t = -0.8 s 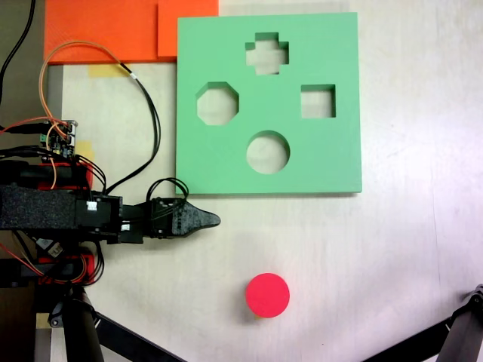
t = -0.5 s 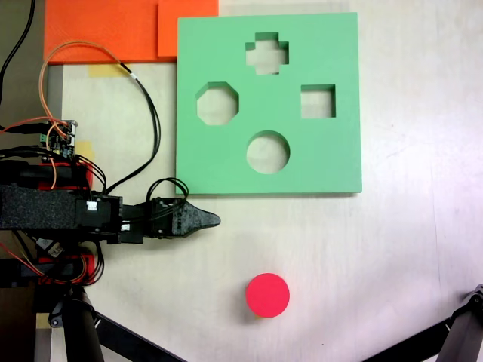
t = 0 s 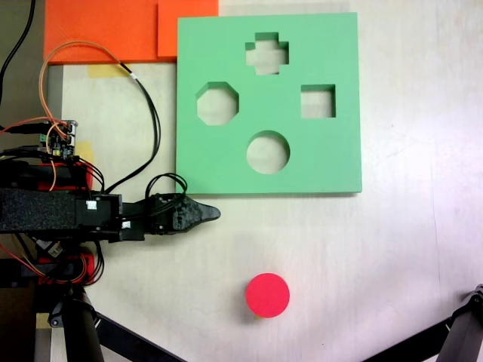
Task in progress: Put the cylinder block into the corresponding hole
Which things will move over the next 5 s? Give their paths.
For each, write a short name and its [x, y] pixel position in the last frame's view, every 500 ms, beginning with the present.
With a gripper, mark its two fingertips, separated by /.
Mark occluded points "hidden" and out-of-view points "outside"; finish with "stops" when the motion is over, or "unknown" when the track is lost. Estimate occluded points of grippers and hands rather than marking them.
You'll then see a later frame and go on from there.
red cylinder block: [267, 295] [267, 295] [267, 295] [267, 295] [267, 295] [295, 294] [300, 297] [305, 299] [309, 297] [305, 279] [282, 217]
black robot gripper: [219, 213]/[219, 213] [223, 222]/[212, 266] [251, 240]/[217, 296] [278, 257]/[226, 321] [299, 266]/[248, 328] [298, 269]/[278, 314] [314, 274]/[286, 326] [328, 279]/[293, 335] [330, 279]/[303, 330] [324, 260]/[304, 311] [295, 192]/[289, 248]

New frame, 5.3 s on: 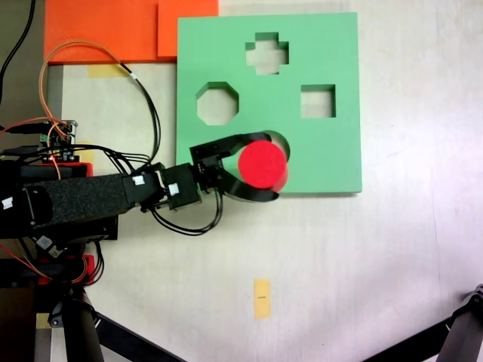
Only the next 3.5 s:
red cylinder block: [263, 165] [268, 147] [272, 141] [270, 143] [268, 150] stops
black robot gripper: [269, 137]/[277, 196] [270, 121]/[284, 174] [274, 116]/[289, 167] [267, 119]/[282, 171] [251, 140]/[265, 193] [235, 186]/[243, 219] [221, 217]/[221, 218] [219, 217]/[219, 217]

